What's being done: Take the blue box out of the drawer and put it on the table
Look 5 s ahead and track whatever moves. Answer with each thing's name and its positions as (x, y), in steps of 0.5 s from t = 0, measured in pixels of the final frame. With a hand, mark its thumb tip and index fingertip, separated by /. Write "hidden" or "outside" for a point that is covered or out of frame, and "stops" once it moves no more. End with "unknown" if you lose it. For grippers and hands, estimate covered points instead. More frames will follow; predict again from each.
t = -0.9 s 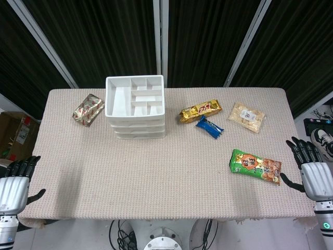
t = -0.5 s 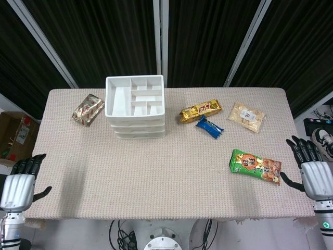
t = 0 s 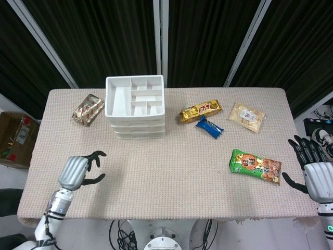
clear plastic drawer: (138, 114) (138, 114) (138, 114) (138, 114) (138, 114) (138, 114) (138, 119) (138, 121) (138, 121) (138, 123) (138, 130)
left robot hand: (105, 174)/(106, 155) (140, 161)/(141, 145) (146, 148)/(145, 134) (146, 143)/(144, 130) (147, 140)/(147, 130) (145, 140)/(147, 131) (144, 145)/(147, 136) (142, 155)/(145, 143) (138, 157)/(142, 141) (136, 149)/(142, 134) (136, 152)/(143, 144)

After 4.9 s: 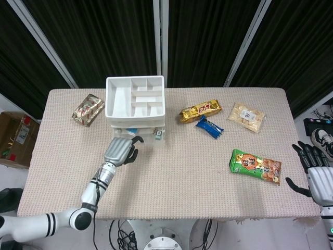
clear plastic drawer: (138, 128) (138, 139) stops
small blue box: (132, 129) (131, 140) (131, 140) (131, 141) hidden hidden hidden hidden hidden hidden (160, 181)
left robot hand: (137, 149)/(143, 142) (135, 164)/(142, 156) (133, 160)/(141, 148) (135, 149)/(142, 138) (138, 139)/(144, 132) (136, 142)/(142, 134) (137, 142)/(143, 135) (150, 157)/(156, 151) (169, 177)/(168, 174) (142, 167)/(137, 156) (92, 154)/(95, 128)
right robot hand: (287, 178)/(292, 145) (284, 178)/(289, 144) (285, 179)/(291, 145) (288, 180)/(295, 146) (291, 181)/(299, 147) (292, 181)/(300, 148) (292, 181)/(300, 148) (292, 181)/(300, 148) (294, 182)/(302, 149) (293, 182)/(301, 149) (291, 182)/(298, 148)

